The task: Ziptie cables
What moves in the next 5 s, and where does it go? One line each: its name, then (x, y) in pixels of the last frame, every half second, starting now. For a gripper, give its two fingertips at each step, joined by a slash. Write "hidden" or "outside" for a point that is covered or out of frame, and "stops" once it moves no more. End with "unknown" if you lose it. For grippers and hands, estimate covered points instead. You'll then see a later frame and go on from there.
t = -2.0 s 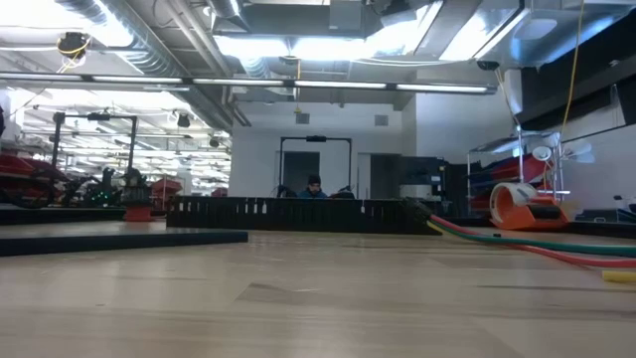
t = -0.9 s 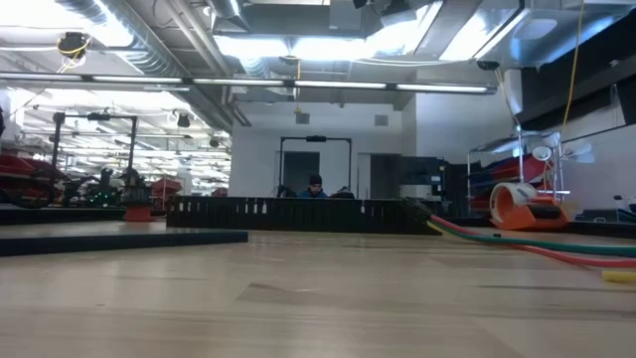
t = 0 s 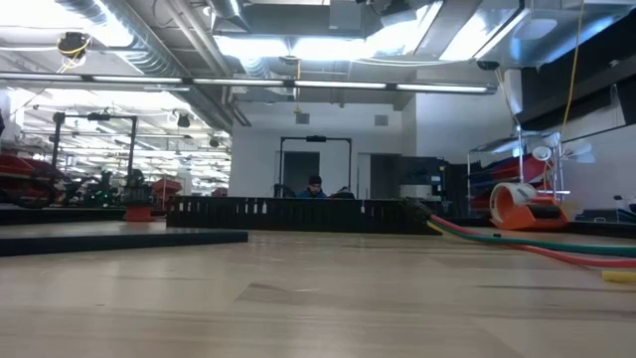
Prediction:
black zip tie: hidden hidden (282, 40) (278, 53) (274, 56) (289, 109) (292, 25) hidden hidden hidden hidden
robot's left gripper: outside outside outside (280, 2)/(280, 2) outside (262, 0)/outside (262, 19)/(253, 23) outside outside stops
robot's right gripper: outside (292, 6)/(292, 6) (299, 85)/(299, 85) (281, 110)/(281, 110) (282, 110)/(282, 110) (282, 103)/(282, 103) (286, 21)/(286, 22) outside outside outside outside

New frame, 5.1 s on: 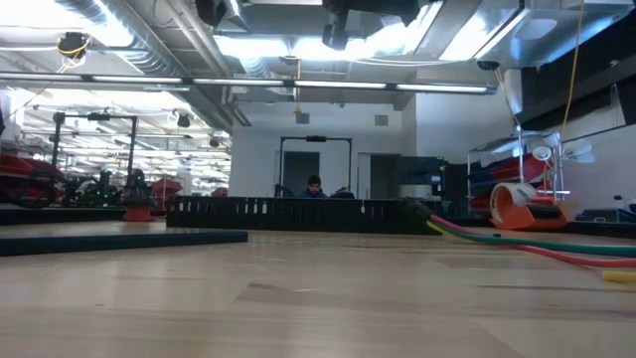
black zip tie: hidden hidden hidden (295, 3) (289, 5) (283, 8) stops
robot's right gripper: outside outside outside (290, 2)/(290, 2) (280, 15)/(280, 15) (278, 14)/(278, 14) (277, 12)/(277, 11) stops

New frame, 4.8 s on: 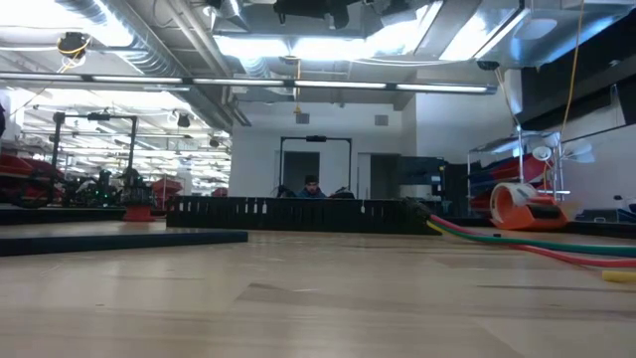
black zip tie: (280, 6) (280, 6) (279, 6) (274, 9) (277, 17) (273, 62) (278, 172) (303, 227) (310, 235) (305, 234) (280, 231)
robot's left gripper: outside outside outside outside outside (254, 8)/(254, 7) (249, 86)/(249, 86) (250, 95)/(250, 95) (246, 98)/(247, 98) (242, 102)/(242, 102) (241, 102)/(241, 102)
robot's right gripper: (276, 9)/(276, 9) (275, 8)/(275, 7) (274, 6)/(274, 6) outside (274, 7)/(274, 7) (285, 90)/(285, 90) (280, 200)/(280, 200) (289, 149)/(294, 162) (296, 177)/(300, 189) (275, 217)/(285, 223) (268, 213)/(275, 218)

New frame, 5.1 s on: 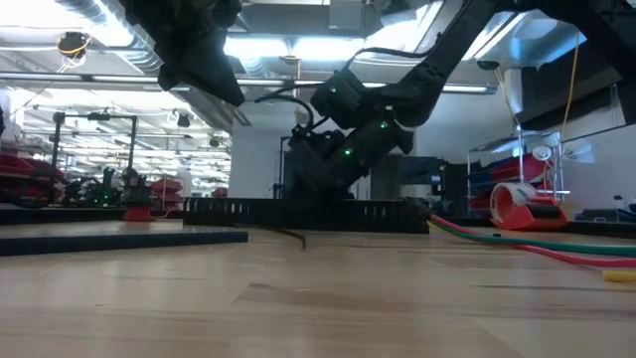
black zip tie: (274, 230) (275, 230) (278, 231) (283, 232) (297, 232) (320, 233) (373, 200) (333, 71) hidden hidden hidden
robot's left gripper: (241, 103)/(241, 102) (238, 117)/(243, 111) (236, 117)/(241, 111) (236, 117)/(241, 111) (236, 117)/(241, 111) (236, 117)/(241, 111) (239, 65)/(245, 57) outside outside outside outside
robot's right gripper: (274, 218)/(279, 222) (286, 209)/(293, 214) (259, 223)/(269, 223) (267, 234)/(277, 232) (261, 211)/(270, 212) (267, 242)/(273, 242) (271, 178)/(271, 178) (297, 28)/(297, 28) outside outside outside

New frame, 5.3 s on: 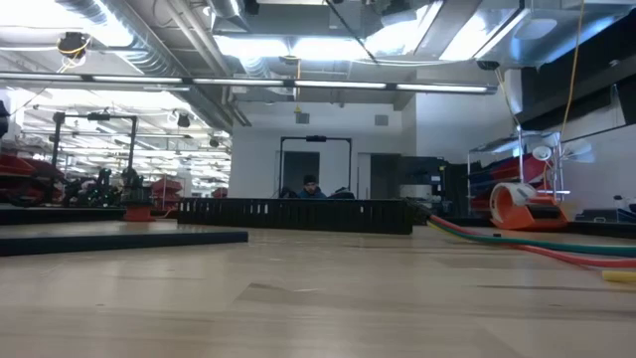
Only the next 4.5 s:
black zip tie: (340, 17) (336, 1) hidden (327, 51) (319, 55) (315, 63) (312, 67) (314, 61) (309, 40) (303, 20)
robot's left gripper: outside outside outside outside (308, 8)/(308, 8) (306, 16)/(306, 16) (305, 19)/(305, 19) (305, 19)/(306, 17) outside (338, 22)/(331, 41)

